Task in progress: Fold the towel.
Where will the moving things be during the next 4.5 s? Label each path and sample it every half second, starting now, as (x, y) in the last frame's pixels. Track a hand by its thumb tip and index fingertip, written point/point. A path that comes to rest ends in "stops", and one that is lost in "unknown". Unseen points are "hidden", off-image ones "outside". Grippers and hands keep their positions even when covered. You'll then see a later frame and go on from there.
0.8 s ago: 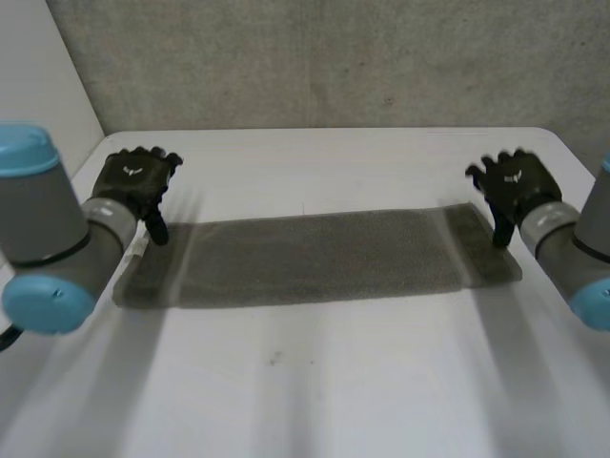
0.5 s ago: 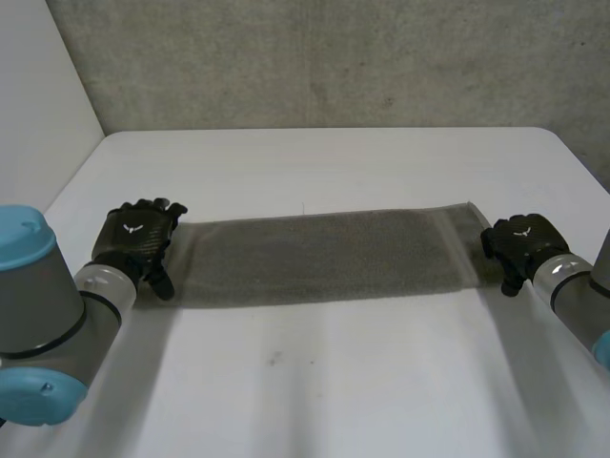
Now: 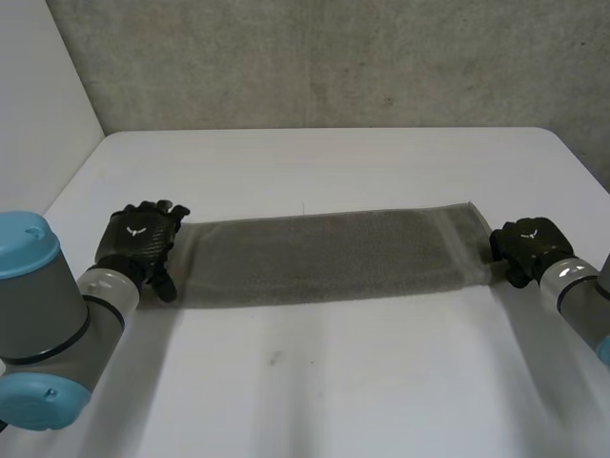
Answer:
gray towel: (317, 258) (322, 263) (328, 268) (333, 274) (333, 274) (304, 282) (302, 280) (298, 278) (291, 281) (291, 281)
left robot hand: (171, 299)/(188, 212) (170, 298)/(188, 211) (170, 297)/(188, 210) (170, 297)/(188, 209) (175, 302)/(194, 213) (177, 301)/(196, 212) (237, 297)/(250, 214) (277, 299)/(286, 219) (235, 287)/(238, 198) (173, 177)/(178, 52)
right robot hand: (514, 281)/(496, 259) (456, 288)/(429, 246) (398, 294)/(362, 233) (340, 301)/(295, 219) (441, 299)/(422, 274) (288, 257)/(275, 236) (328, 270)/(310, 216) (355, 285)/(331, 206) (354, 278)/(327, 197) (445, 175)/(437, 65)

